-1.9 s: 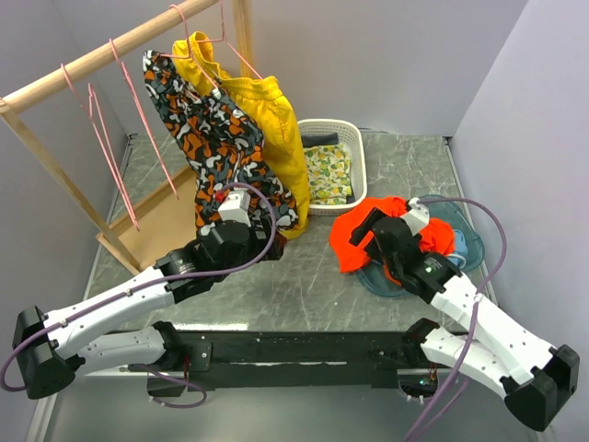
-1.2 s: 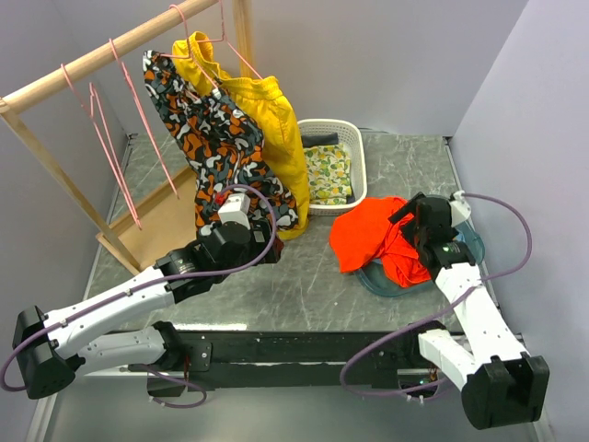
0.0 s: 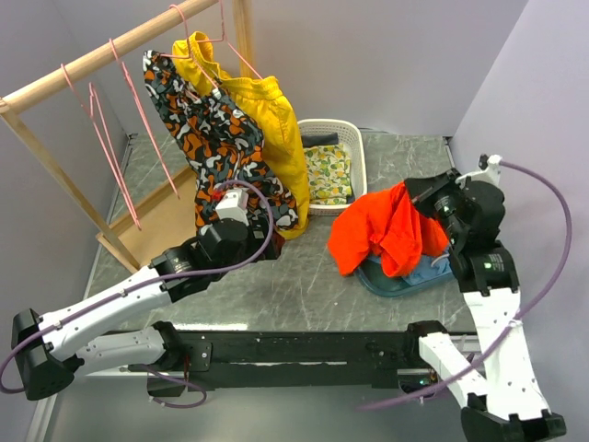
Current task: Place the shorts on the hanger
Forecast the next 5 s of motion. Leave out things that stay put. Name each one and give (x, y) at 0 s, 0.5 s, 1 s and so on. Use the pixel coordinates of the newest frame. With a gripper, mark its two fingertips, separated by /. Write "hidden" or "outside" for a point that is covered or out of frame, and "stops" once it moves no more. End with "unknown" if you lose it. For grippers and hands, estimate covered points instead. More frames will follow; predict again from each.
orange shorts: (387, 229) (342, 219) (313, 209) (312, 206) (307, 202) (305, 204) (313, 210) (303, 205) (304, 208) (314, 237) (307, 264)
robot's left gripper: (252, 240)/(282, 239) (255, 232)/(285, 232) (272, 252)/(276, 253) (295, 270)/(306, 277) (291, 268)/(320, 268) (267, 250)/(293, 242) (279, 253)/(305, 251) (274, 238)/(296, 234) (280, 232)/(292, 231) (269, 246)/(270, 246) (257, 278)/(258, 278)
robot's right gripper: (407, 180)/(407, 180) (364, 147)/(364, 147) (332, 133)/(332, 133) (325, 129)/(325, 129) (305, 127)/(305, 127) (305, 132)/(305, 132) (305, 133)/(305, 133) (307, 131)/(307, 131) (308, 133)/(308, 133) (351, 169)/(351, 169) (322, 220)/(346, 222)

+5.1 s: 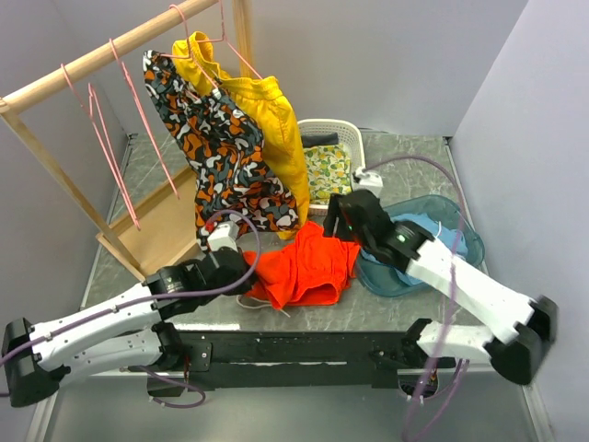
orange shorts: (305, 267) (301, 267) (298, 267) (292, 263) (296, 263) (299, 259) (300, 256) (297, 246) (291, 240) (296, 267) (290, 266)
robot's left gripper: (255, 277)/(256, 277) (252, 273)/(253, 272) (252, 272)/(253, 272) (245, 277)/(258, 273) (253, 282)/(274, 283) (300, 291)/(323, 290) (308, 290)/(322, 288) (272, 248)/(272, 248) (245, 189)/(245, 188) (261, 259)/(271, 258) (214, 171)/(235, 164)
robot's right gripper: (325, 222)/(349, 224) (327, 281)/(346, 277) (326, 289)/(342, 286) (338, 229)/(338, 229) (340, 214)/(340, 214) (340, 214)/(340, 214) (341, 213)/(341, 213) (353, 204)/(353, 204) (355, 184)/(355, 184) (345, 247)/(345, 247) (339, 241)/(339, 241)

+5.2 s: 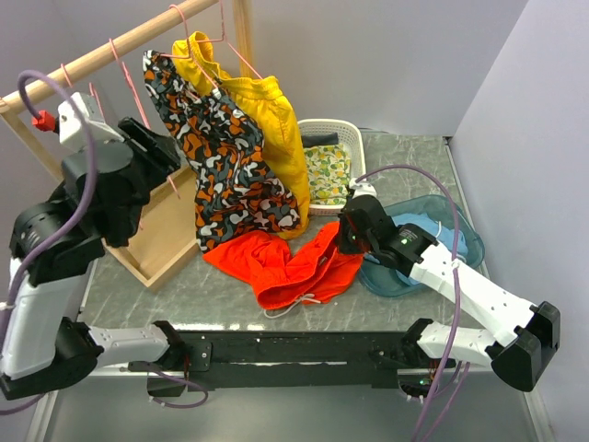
pink wire hanger: (144, 120) (145, 118) (139, 114) (137, 114) (150, 128) (183, 159) (239, 221) (262, 271) (263, 277) (267, 275) (277, 273)
robot's left gripper: (150, 153)/(173, 139) (147, 148)/(163, 138) (152, 136)/(153, 136) (161, 141)/(161, 141) (169, 165)/(170, 165) (178, 198)/(178, 198) (246, 257)/(246, 257) (238, 299)/(238, 299) (242, 303)/(242, 303) (245, 302)/(245, 302) (262, 296)/(262, 296)
robot's right gripper: (336, 240)/(336, 240) (335, 244)/(335, 244) (336, 244)/(336, 244) (336, 244)/(336, 244) (336, 244)/(336, 244) (340, 244)/(340, 244) (349, 243)/(349, 243) (349, 241)/(349, 241) (348, 238)/(348, 238) (347, 238)/(347, 238) (334, 237)/(334, 237)

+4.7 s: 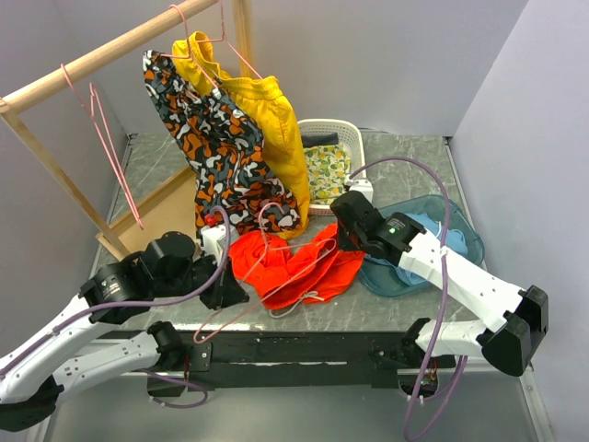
orange shorts: (288, 266) (288, 263) (287, 262) (289, 260) (286, 263) (287, 261) (289, 258) (291, 256) (299, 247) (301, 249) (300, 256)
pink wire hanger: (269, 274) (283, 273) (288, 269) (295, 270) (302, 277) (324, 285) (330, 281) (331, 275) (327, 245) (325, 244) (321, 248)
robot's left gripper: (249, 297)/(249, 297) (275, 298)/(275, 298) (282, 290)/(282, 290) (290, 289)/(290, 290) (299, 295)/(299, 295) (292, 284)/(313, 297) (261, 293)/(278, 295) (260, 297)/(268, 298) (273, 295)/(273, 295) (282, 300)/(282, 300) (291, 284)/(295, 285)
robot's right gripper: (343, 239)/(343, 239) (324, 236)/(324, 236) (315, 232)/(331, 231) (327, 209)/(346, 218) (327, 233)/(338, 241) (337, 245)/(338, 245) (343, 238)/(344, 239) (344, 236)/(345, 236) (351, 200)/(353, 201) (357, 200)/(358, 202) (344, 211)/(345, 212)

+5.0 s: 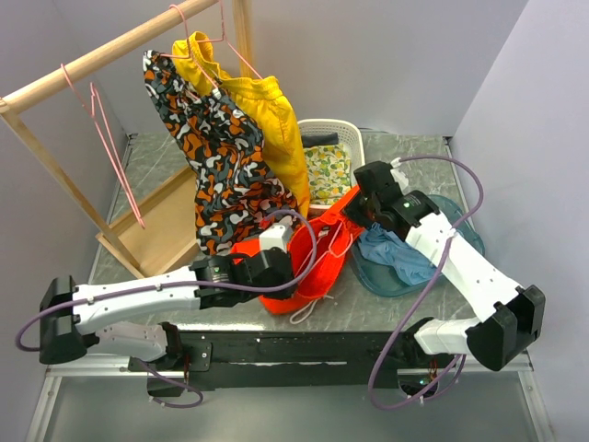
orange shorts: (300, 257) (297, 262) (293, 262) (290, 262) (288, 262) (287, 262) (288, 265) (292, 265) (295, 249) (277, 243) (262, 241)
pink wire hanger: (321, 249) (316, 258) (314, 260) (313, 260) (311, 260) (307, 261) (303, 261) (297, 252) (288, 232) (259, 215) (239, 208)
robot's left gripper: (292, 285)/(296, 285) (287, 287)/(300, 290) (283, 300)/(296, 305) (278, 301)/(291, 306) (285, 290)/(301, 296) (292, 294)/(294, 295) (296, 296)/(297, 297) (289, 290)/(290, 291) (268, 286)/(269, 287) (233, 282)/(234, 283) (217, 276)/(218, 277)
robot's right gripper: (343, 212)/(345, 213) (336, 222)/(337, 223) (334, 225)/(336, 226) (333, 225)/(335, 226) (330, 224)/(332, 225) (326, 224)/(327, 225) (322, 218)/(323, 219) (314, 199)/(341, 213) (361, 157)/(389, 175) (346, 156)/(369, 172) (286, 210)/(309, 214)

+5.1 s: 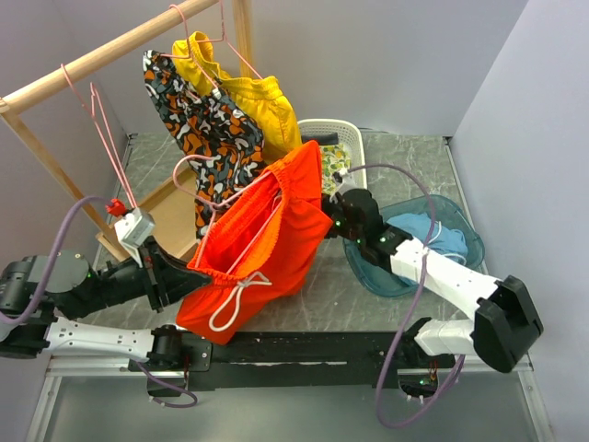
orange shorts: (260, 241) (239, 228) (213, 214) (199, 209) (181, 203) (195, 194) (195, 188) (188, 182) (183, 177) (178, 177) (184, 175)
pink wire hanger: (237, 207) (199, 186) (166, 168) (148, 157) (136, 146) (167, 137) (172, 126) (163, 114) (152, 105) (142, 104) (153, 109)
robot's left gripper: (212, 275)/(212, 276) (190, 258)/(191, 259) (169, 234)/(170, 234) (157, 223)/(158, 223) (169, 203)/(171, 203) (198, 182)/(200, 181) (191, 169)/(193, 169) (192, 153)/(194, 152) (176, 143)/(178, 142) (172, 137)/(173, 136) (180, 140)/(181, 139)
robot's right gripper: (284, 220)/(306, 223) (247, 213)/(270, 209) (234, 204)/(262, 205) (240, 199)/(270, 202) (249, 210)/(279, 215) (258, 217)/(288, 222) (263, 219)/(293, 224) (265, 223)/(296, 227) (267, 224)/(297, 227) (268, 226)/(299, 229) (260, 215)/(291, 213)

